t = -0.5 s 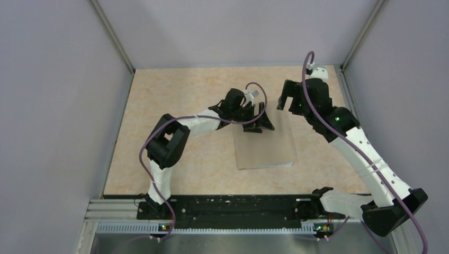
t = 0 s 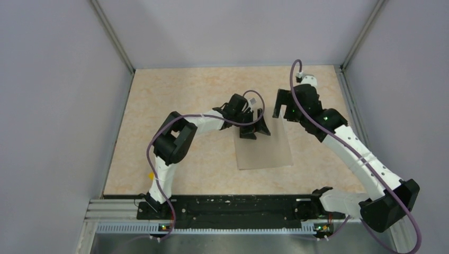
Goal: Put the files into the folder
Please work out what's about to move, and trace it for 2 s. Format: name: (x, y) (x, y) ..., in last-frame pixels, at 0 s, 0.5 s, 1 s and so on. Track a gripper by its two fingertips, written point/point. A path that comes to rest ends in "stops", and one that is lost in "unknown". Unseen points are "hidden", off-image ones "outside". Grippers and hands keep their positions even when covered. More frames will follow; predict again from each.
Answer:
grey-beige folder: (262, 138) (252, 137) (248, 137) stops
robot's left gripper: (256, 138)/(269, 134) (241, 138)/(256, 133) (228, 120)/(246, 118) (203, 105)/(223, 103) unknown
robot's right gripper: (276, 109)/(299, 112) (269, 117)/(290, 119) (265, 113)/(286, 115) (262, 108)/(283, 111) unknown

